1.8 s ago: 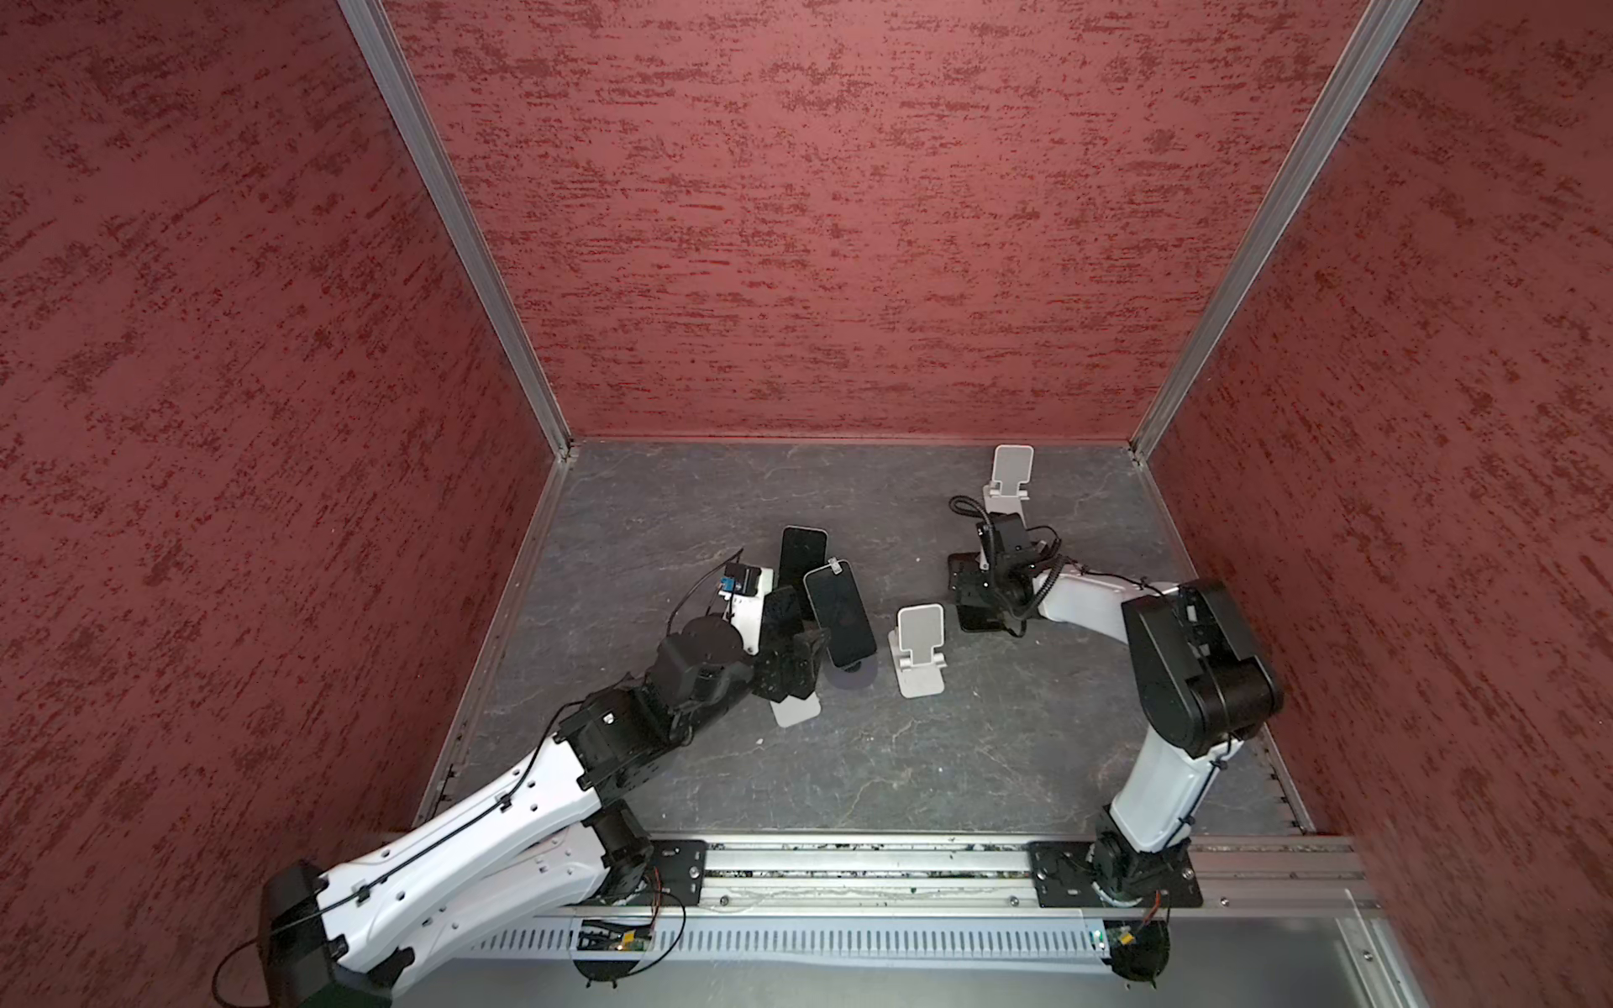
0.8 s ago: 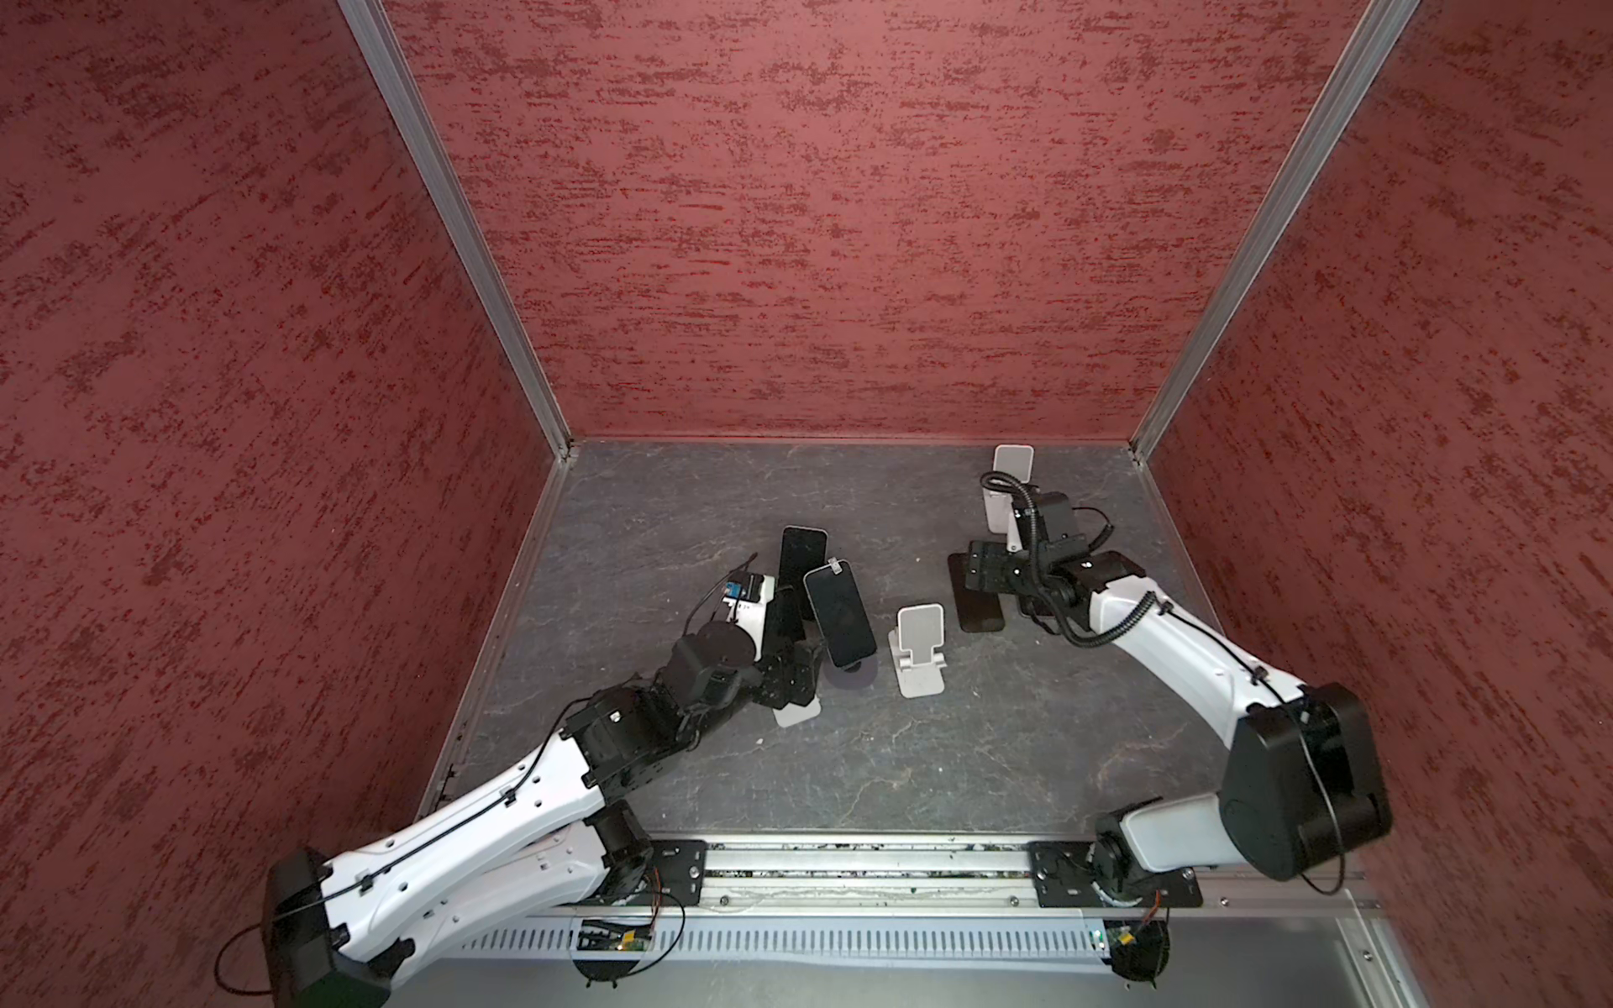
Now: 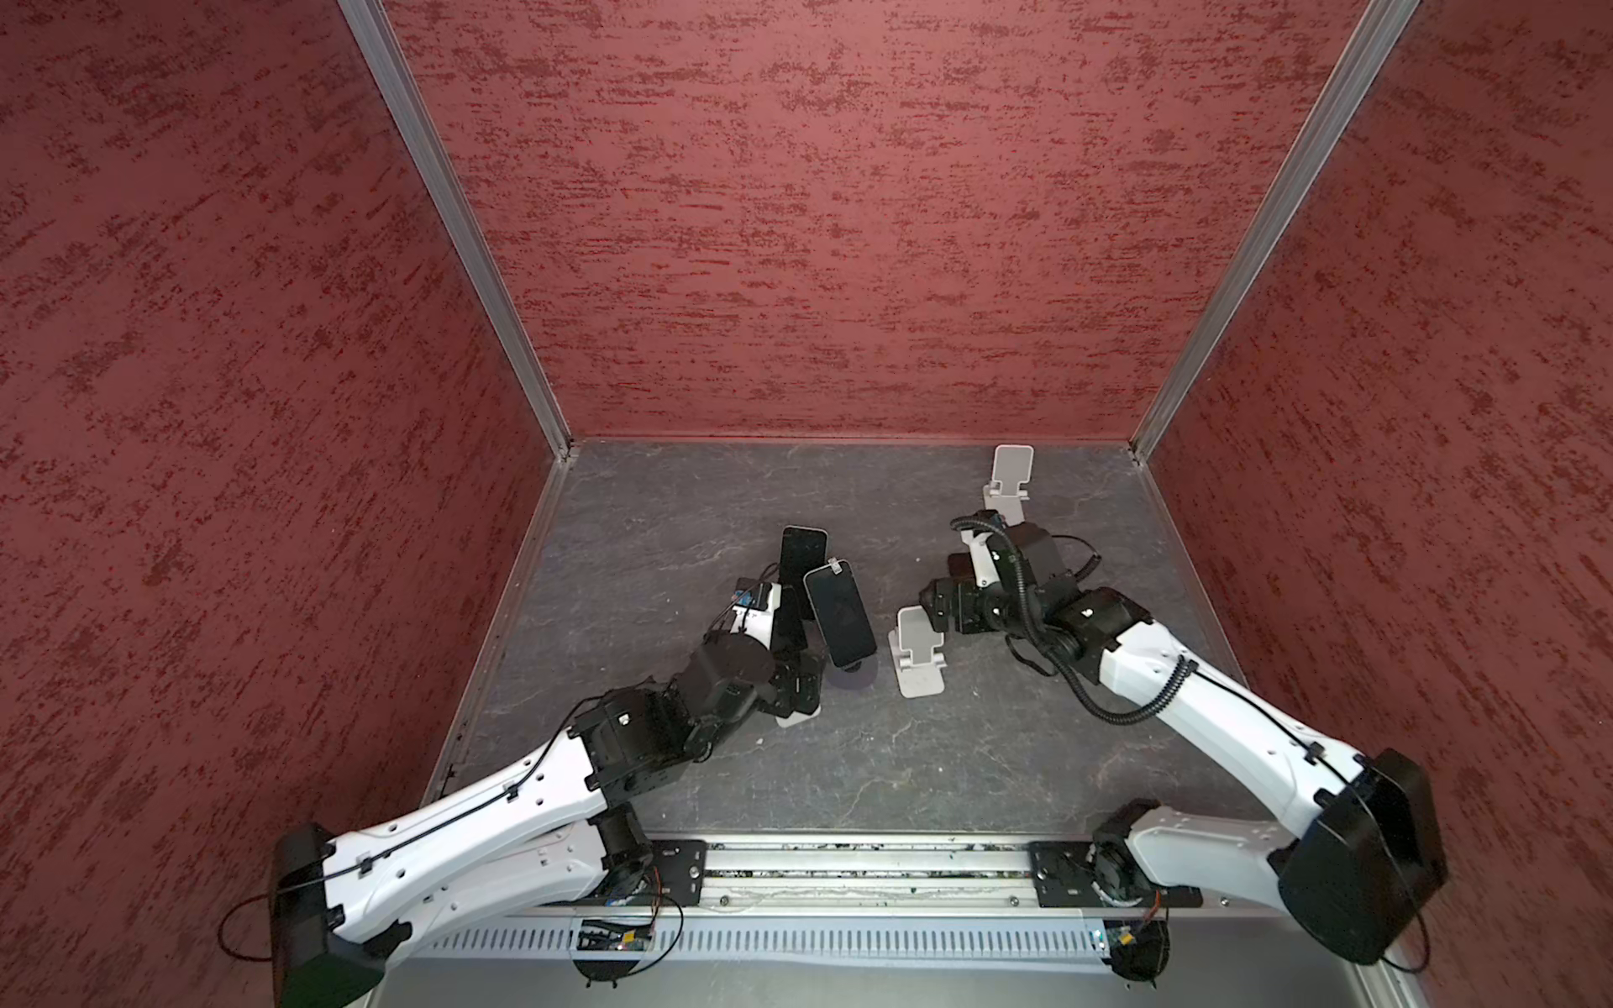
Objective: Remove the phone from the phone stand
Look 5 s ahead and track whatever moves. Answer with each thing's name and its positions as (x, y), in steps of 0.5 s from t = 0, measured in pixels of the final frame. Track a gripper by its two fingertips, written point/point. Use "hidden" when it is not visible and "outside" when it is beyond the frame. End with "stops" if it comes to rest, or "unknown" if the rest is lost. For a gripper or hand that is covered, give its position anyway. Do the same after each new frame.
white folding phone stand: (920, 650) (920, 650) (920, 650) (920, 650) (920, 648) (912, 620) (902, 586) (904, 559) (911, 538) (920, 517) (925, 512)
robot's left gripper: (761, 635)/(827, 652) (765, 632)/(831, 650) (777, 631)/(841, 651) (779, 630)/(843, 651) (780, 626)/(844, 646) (784, 624)/(847, 646) (781, 621)/(844, 643) (773, 614)/(837, 634) (766, 609)/(830, 626) stops
robot's right gripper: (919, 598)/(977, 591) (895, 623)/(953, 612) (892, 631)/(946, 621) (898, 627)/(942, 621) (899, 626)/(940, 619) (893, 605)/(935, 596) (880, 565)/(921, 555) (886, 538)/(925, 530) (898, 516)/(936, 511) (908, 495)/(945, 491) (914, 489)/(950, 486)

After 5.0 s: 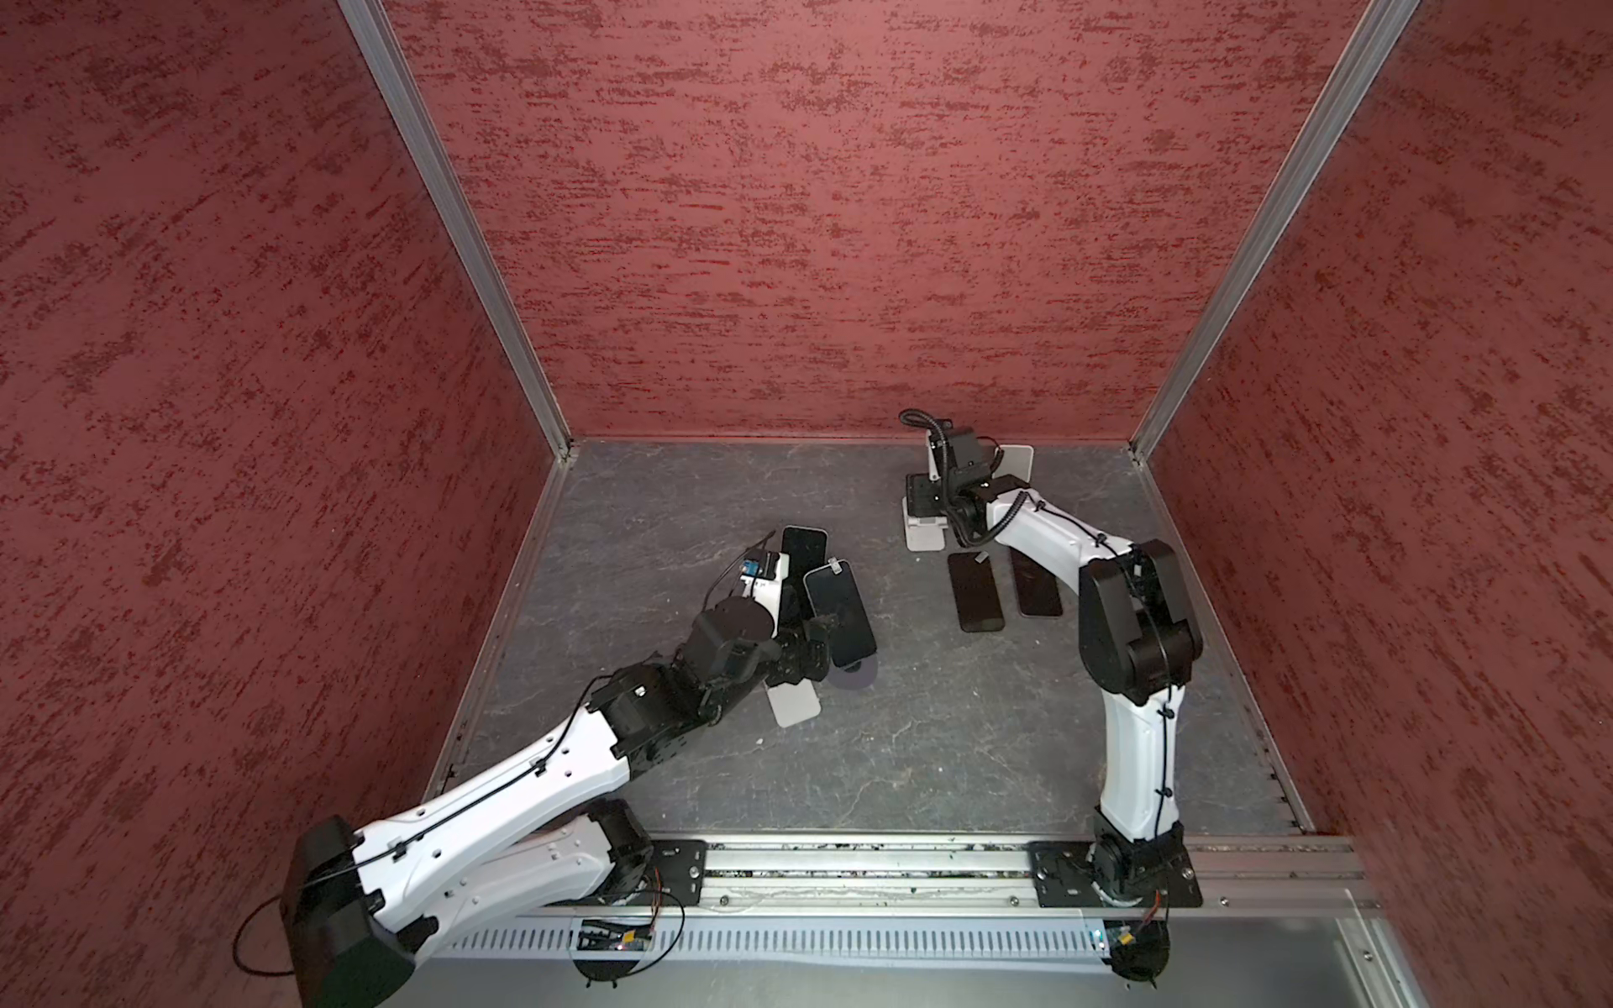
robot's left gripper: (772, 605)/(836, 620) (776, 606)/(840, 622) (777, 607)/(841, 623) (776, 606)/(840, 621) (772, 603)/(837, 617) (747, 607)/(820, 611) (714, 624)/(789, 616) (709, 643)/(782, 629) (717, 659)/(788, 641) (737, 658)/(805, 640) (744, 656)/(811, 639)
robot's right gripper: (914, 489)/(950, 486) (918, 486)/(954, 484) (914, 489)/(954, 487) (911, 488)/(958, 485) (920, 468)/(976, 466) (936, 489)/(993, 490) (942, 501)/(1000, 504) (942, 524)/(999, 526) stops

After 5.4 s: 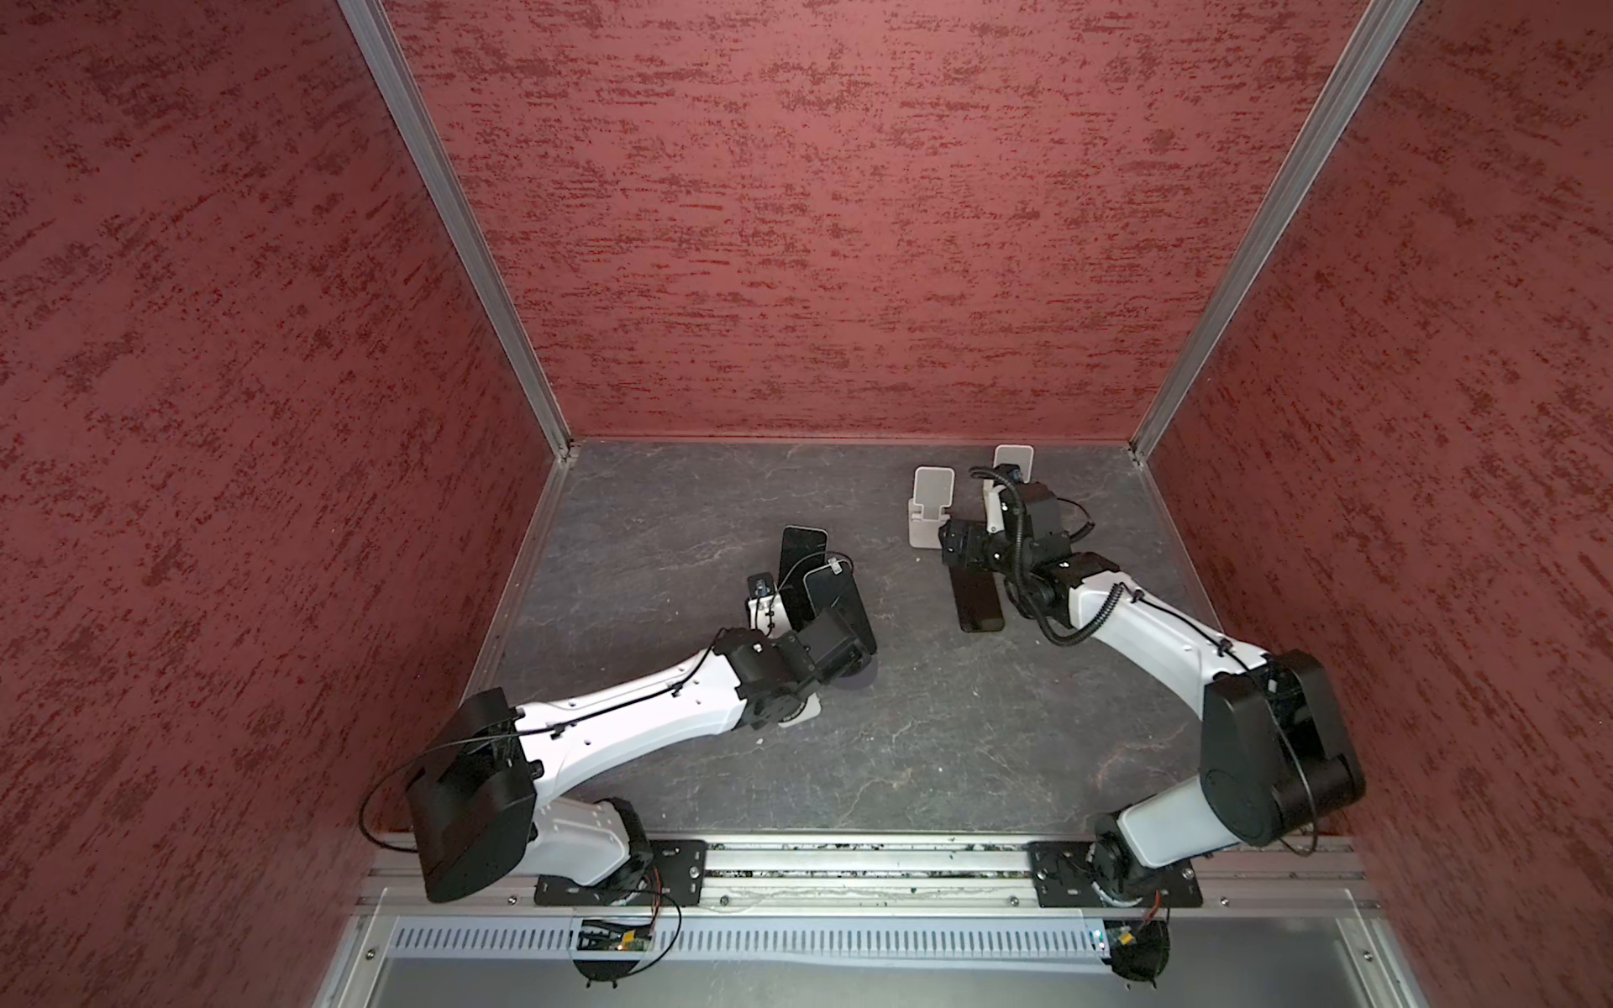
black smartphone: (784, 638) (784, 638) (784, 638) (784, 638) (784, 638) (784, 638) (782, 636) (777, 631) (769, 625) (741, 617) (725, 620)
robot's left gripper: (745, 658)/(811, 642) (746, 654)/(810, 639) (745, 651)/(808, 639) (750, 652)/(807, 642) (756, 651)/(806, 641) (758, 650)/(805, 641) (758, 650)/(805, 641) (756, 645)/(804, 637) (751, 640)/(800, 633) (719, 637)/(767, 624) (699, 637)/(747, 623)

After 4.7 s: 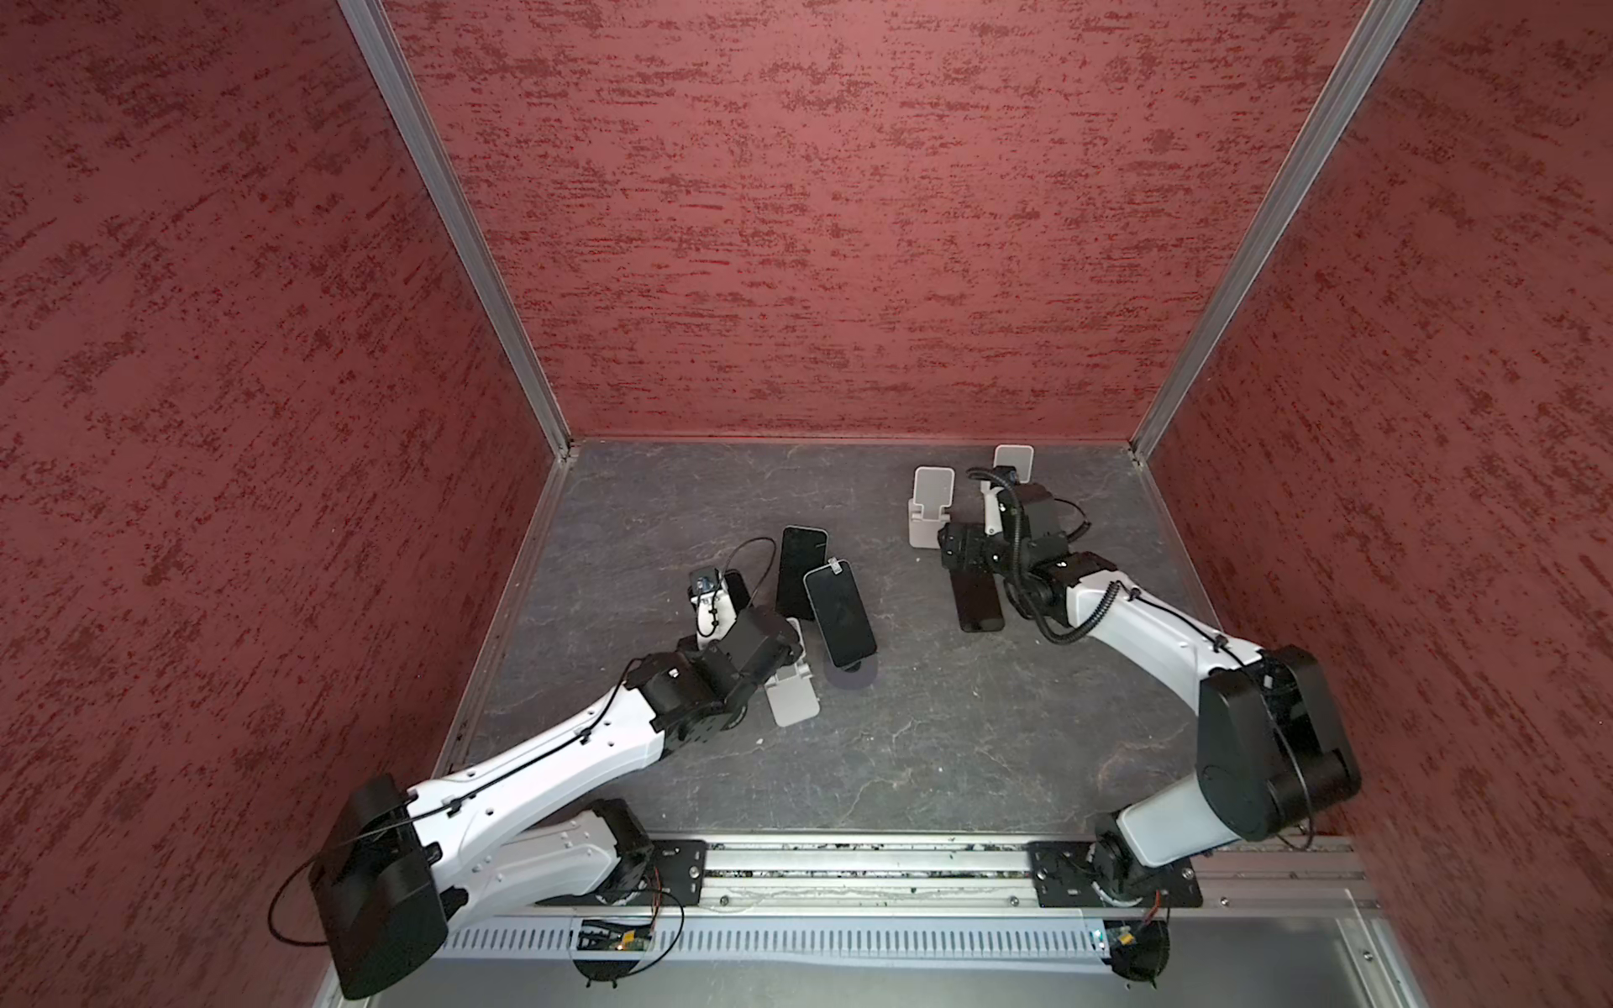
robot's left gripper: (712, 637)/(760, 624) (693, 640)/(741, 625) (674, 643)/(721, 625) (664, 644)/(711, 625) (677, 625)/(722, 610) (689, 617)/(732, 604) (696, 616)/(739, 605) (702, 624)/(744, 615) (706, 626)/(748, 617) stops

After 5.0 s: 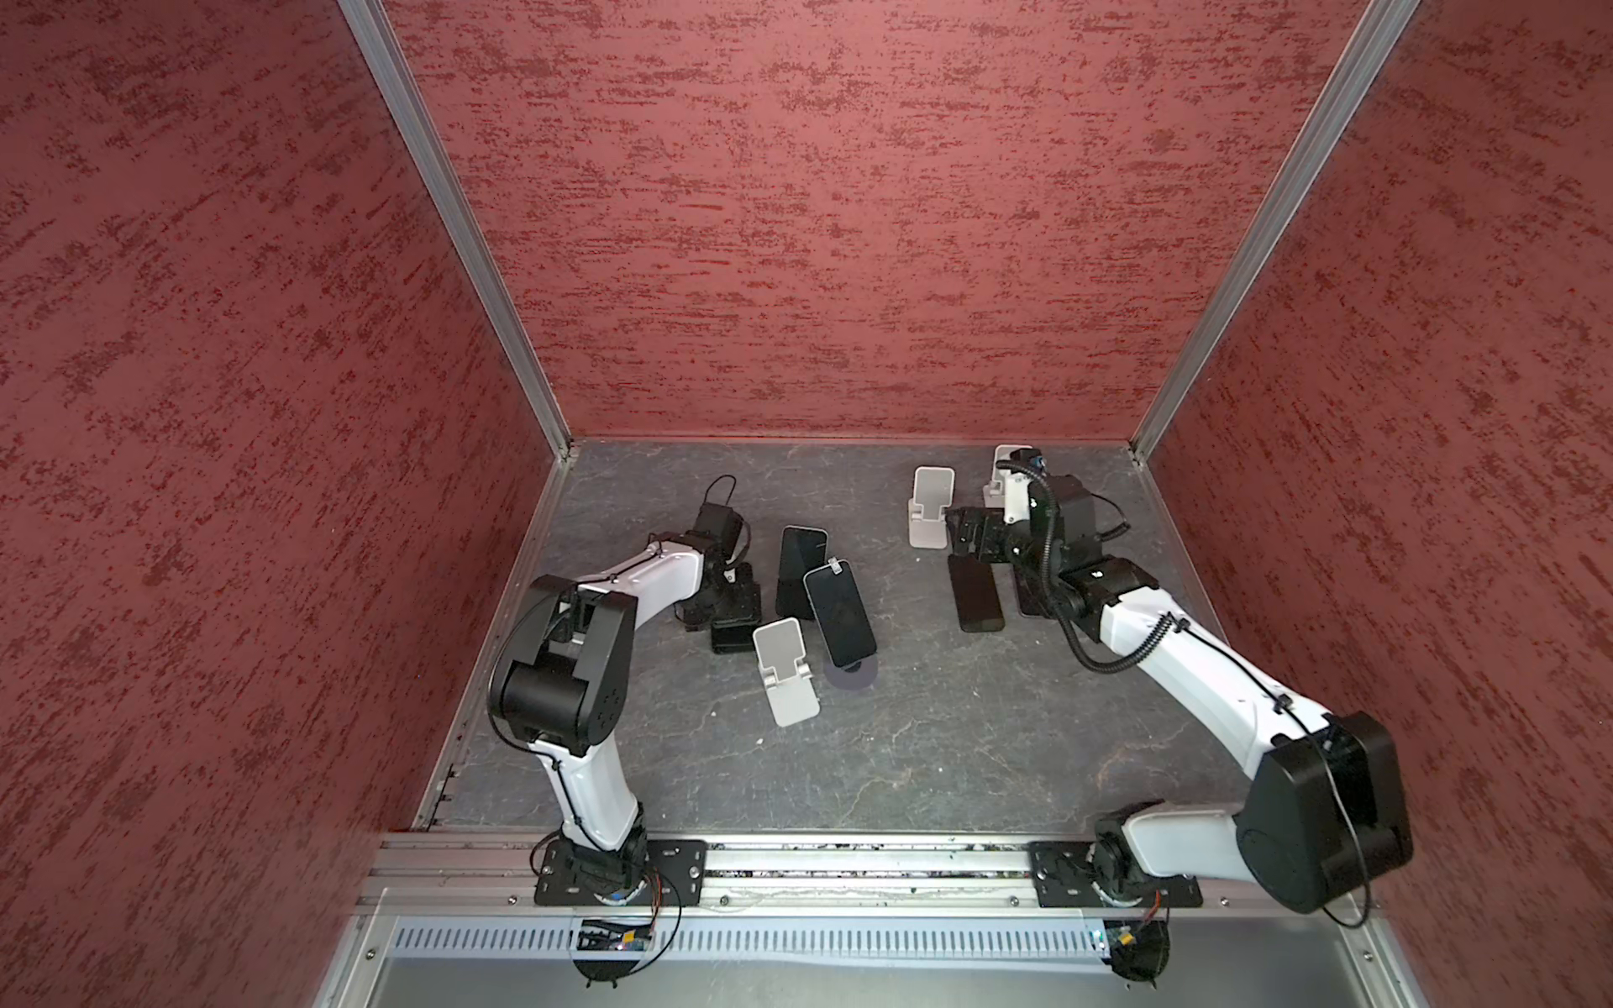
robot's left gripper: (715, 623)/(756, 618) (715, 622)/(756, 618) (714, 622)/(755, 619) (709, 624)/(750, 621) (707, 623)/(751, 621) (704, 623)/(750, 621) (701, 623)/(749, 621) (699, 604)/(751, 600) (692, 622)/(748, 615) (678, 626)/(739, 615) (681, 632)/(740, 618)
robot's right gripper: (948, 514)/(1006, 514) (949, 513)/(1007, 513) (953, 512)/(1012, 512) (955, 514)/(1013, 514) (956, 515)/(1014, 514) (957, 512)/(1015, 512) (957, 512)/(1015, 512) (954, 514)/(1012, 514) (948, 523)/(1004, 523) (919, 527)/(975, 522) (860, 557)/(916, 540)

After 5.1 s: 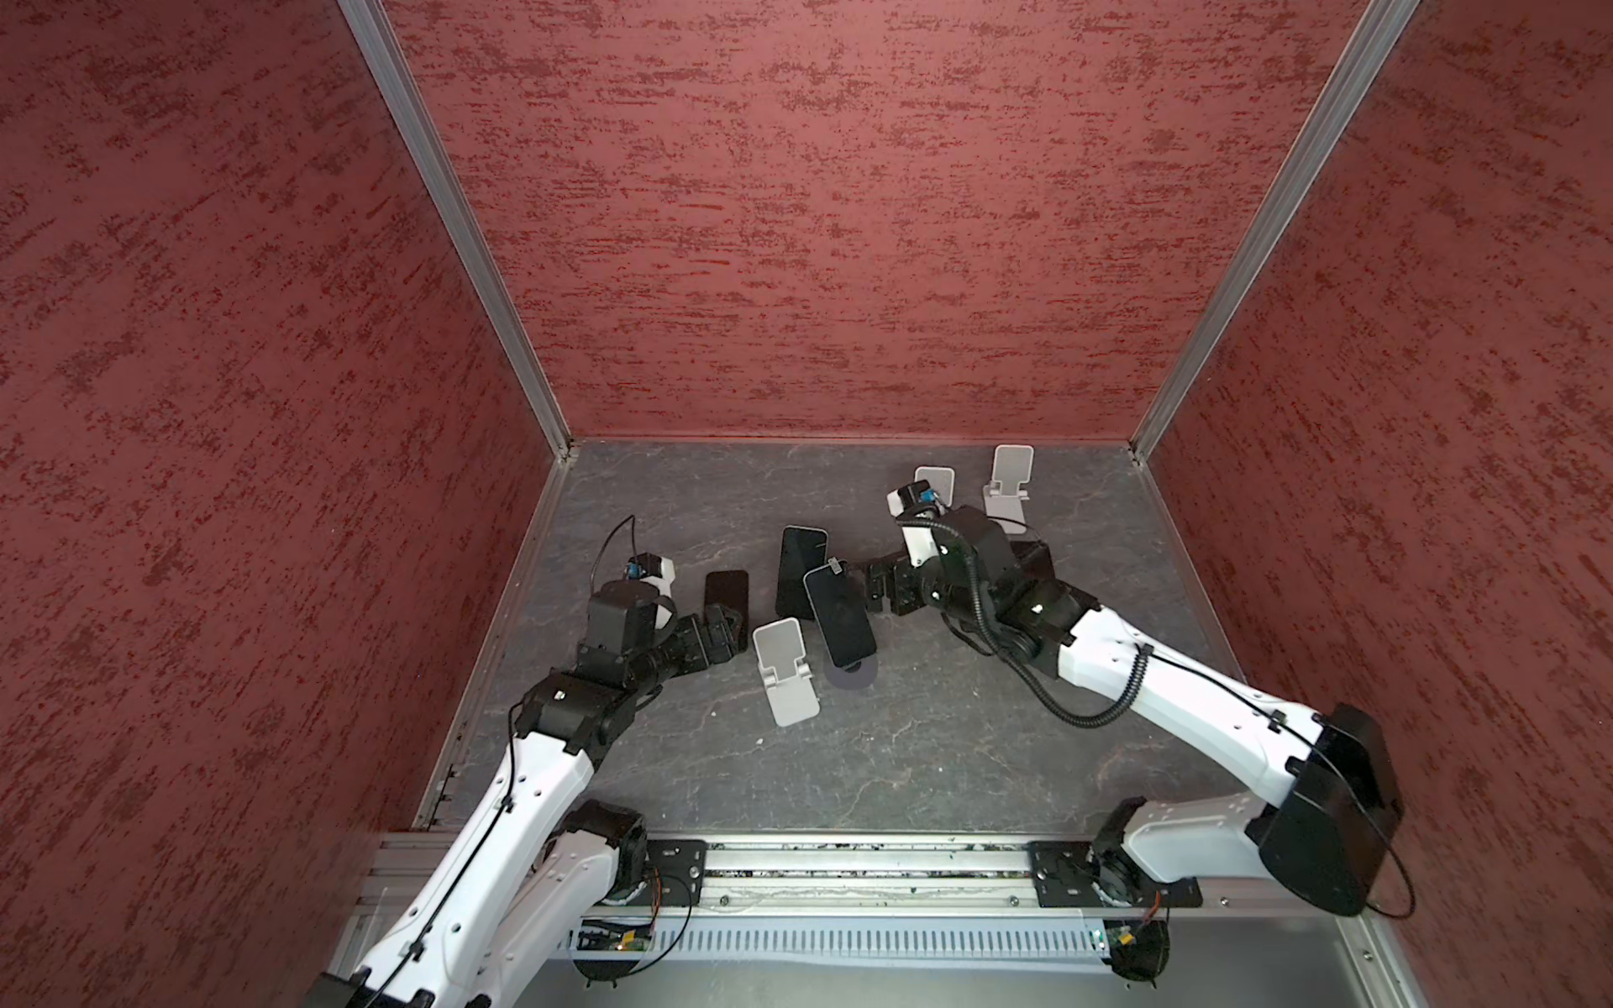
robot's right gripper: (847, 569)/(902, 548) (786, 629)/(840, 594) (748, 672)/(800, 634) (742, 661)/(797, 626) (741, 655)/(796, 621) (740, 652)/(796, 619) (742, 649)/(792, 620) (747, 643)/(786, 621) (746, 645)/(791, 620) (747, 640)/(785, 621) (742, 651)/(778, 628)

